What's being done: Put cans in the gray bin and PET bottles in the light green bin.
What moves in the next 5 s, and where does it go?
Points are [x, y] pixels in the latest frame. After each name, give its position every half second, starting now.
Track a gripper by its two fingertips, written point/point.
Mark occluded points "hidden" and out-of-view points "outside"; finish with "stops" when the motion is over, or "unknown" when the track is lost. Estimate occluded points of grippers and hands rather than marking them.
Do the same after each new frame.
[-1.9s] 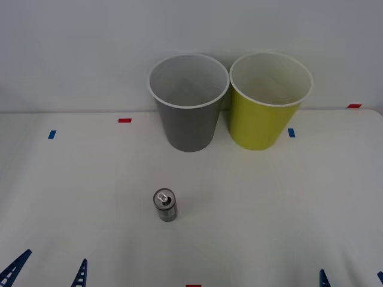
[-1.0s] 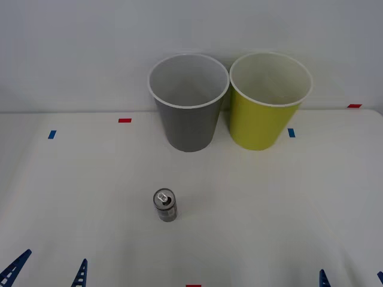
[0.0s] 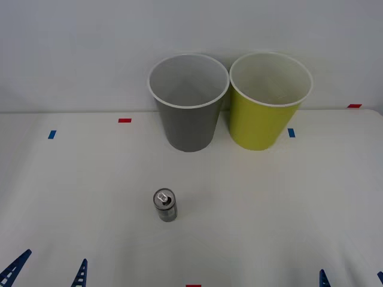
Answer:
robot's left gripper: [82, 262]/[31, 253] [82, 262]/[31, 253] [90, 268]/[41, 257] [114, 260]/[72, 239] [147, 246]/[112, 220] [161, 236]/[130, 209] [173, 228]/[145, 200] [184, 212]/[157, 189] [185, 206]/[163, 187] [176, 197]/[175, 196] [180, 199]/[180, 198]

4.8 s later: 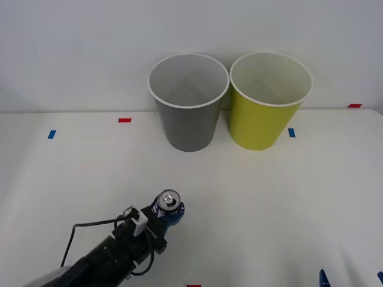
black and silver drink can: [170, 206] [154, 186] [137, 165] [123, 142] [118, 107] [139, 73] [167, 43] [188, 27] [196, 25] hidden hidden
robot's left gripper: [180, 199]/[179, 198] [169, 185]/[168, 184] [144, 159]/[143, 158] [132, 134]/[130, 133] [130, 97]/[129, 96] [145, 62]/[143, 61] [181, 33]/[180, 33] [201, 16]/[200, 16] [209, 18]/[207, 18] [213, 21]/[194, 15] [202, 35]/[162, 17]

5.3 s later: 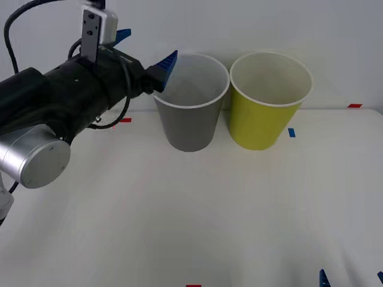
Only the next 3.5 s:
robot's left gripper: [176, 53]/[134, 33] [148, 104]/[106, 86] [129, 150]/[88, 135] [115, 177]/[74, 159] [105, 229]/[63, 215] [93, 264]/[46, 252] [92, 271]/[45, 259] [92, 271]/[45, 259]

